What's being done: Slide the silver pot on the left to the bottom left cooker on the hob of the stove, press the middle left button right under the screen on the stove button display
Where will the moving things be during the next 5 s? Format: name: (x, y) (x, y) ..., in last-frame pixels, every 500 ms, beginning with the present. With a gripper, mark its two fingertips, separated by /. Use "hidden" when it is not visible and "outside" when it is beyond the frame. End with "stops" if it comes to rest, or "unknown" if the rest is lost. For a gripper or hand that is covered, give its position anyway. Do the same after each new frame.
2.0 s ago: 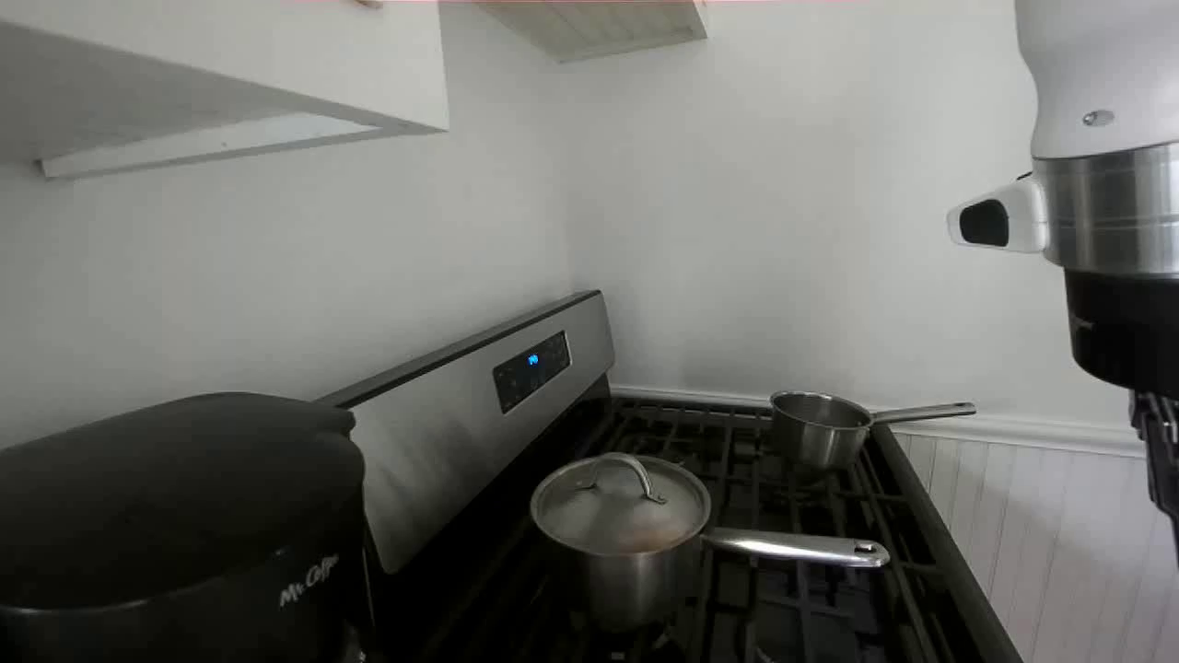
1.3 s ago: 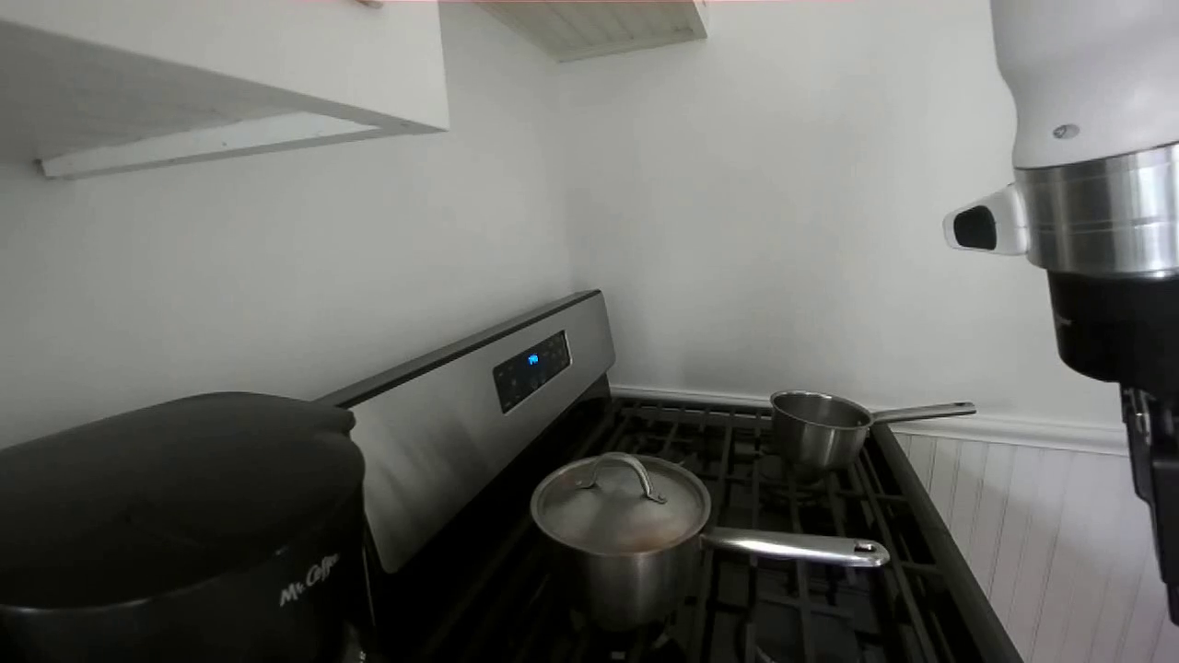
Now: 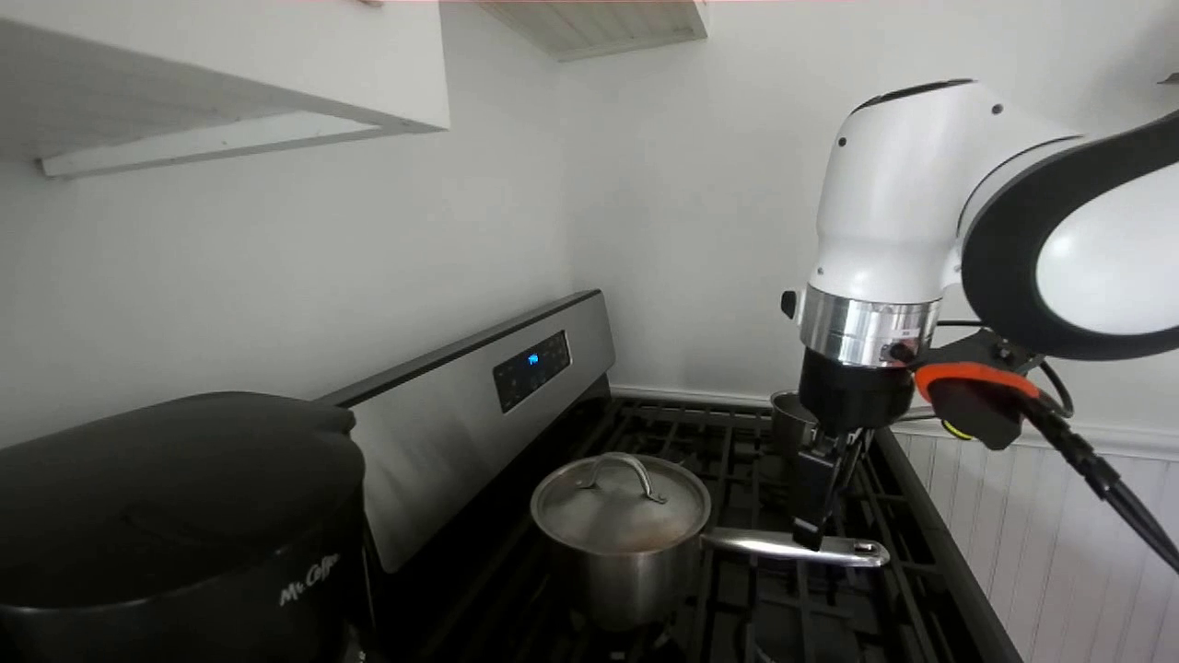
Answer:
silver pot with lid: (641, 541) (641, 541) (642, 541) (648, 535) (668, 543) (689, 551) (720, 556) (752, 560) (785, 567) (809, 572) (818, 573)
gripper: (838, 490)/(807, 541) (785, 519)/(756, 570) (764, 548)/(749, 575) (763, 552)/(754, 568) (776, 557)/(768, 573) (817, 577)/(811, 594) (855, 603)/(851, 623) (891, 593)/(887, 611) (933, 605)/(929, 624) (962, 614)/(958, 634) (989, 622)/(984, 642)

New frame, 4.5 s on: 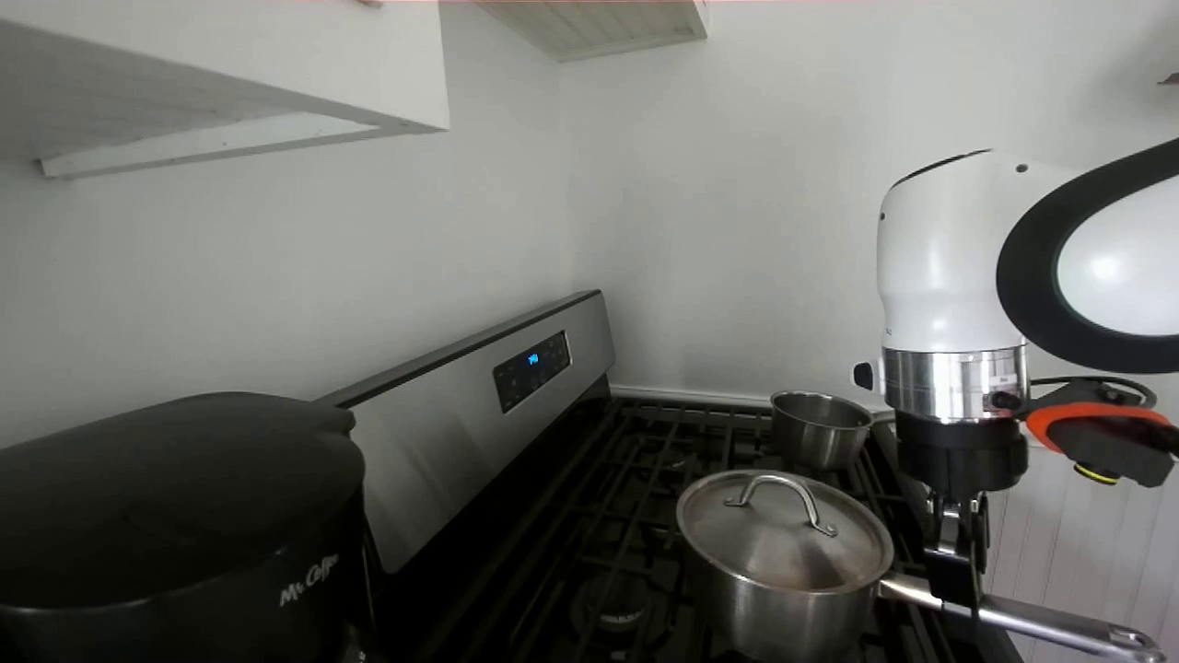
gripper: (964, 615)/(960, 635) (989, 622)/(985, 642) (1006, 616)/(996, 651) (1001, 561)/(972, 607) (964, 455)/(915, 474) (957, 444)/(905, 458) (874, 382)/(818, 367) (768, 363)/(712, 330) (733, 372)/(678, 342) (720, 378)/(668, 344) (666, 390)/(627, 356)

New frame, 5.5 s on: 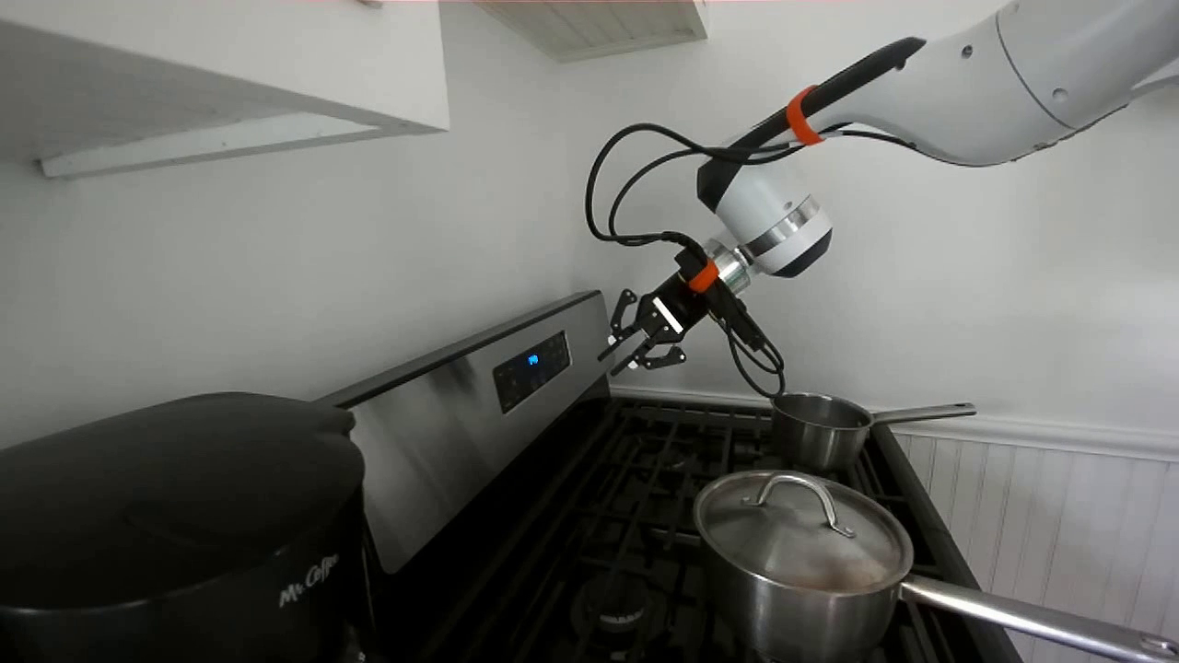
gripper: (611, 376)/(599, 362) (597, 377)/(597, 376) (593, 384)/(593, 384) (579, 384)/(579, 383) (564, 381)/(563, 381) (555, 382)/(554, 381) (546, 383)/(545, 382) stops

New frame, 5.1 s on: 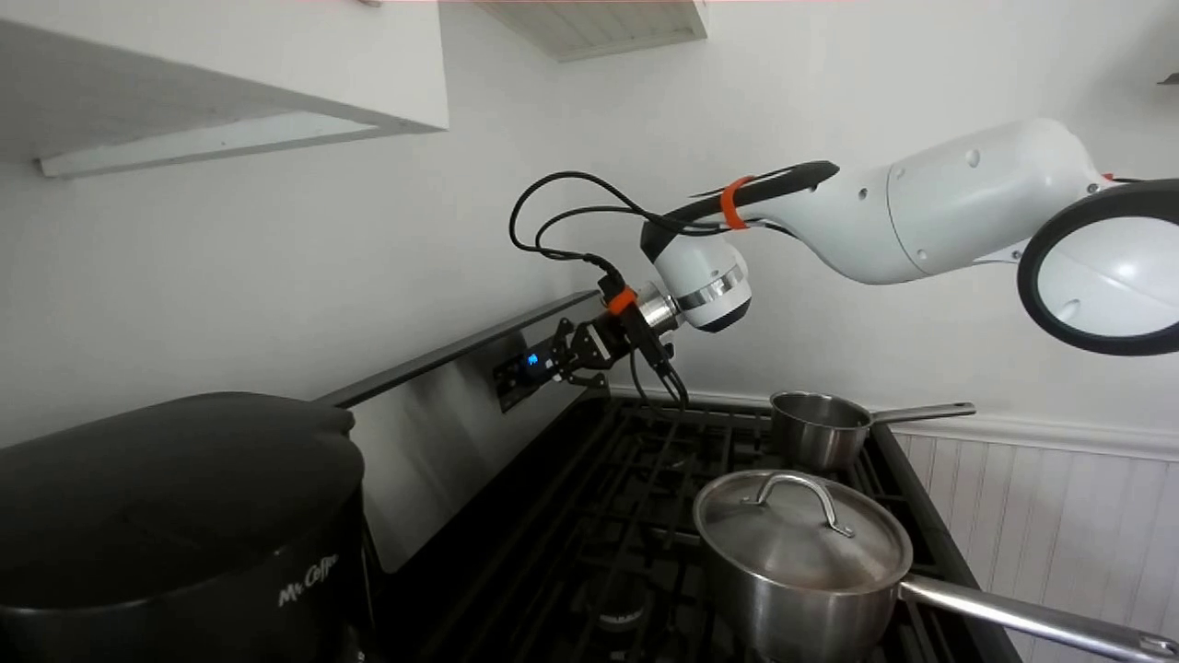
gripper: (537, 385)/(537, 385) (536, 385)/(536, 385) (536, 385)/(536, 385) (536, 385)/(536, 385) (535, 385)/(534, 384) (535, 385)/(534, 385) (536, 386)/(535, 386) (534, 388)/(534, 387) (561, 371)/(561, 370) (602, 360)/(601, 360) (657, 360)/(657, 359)

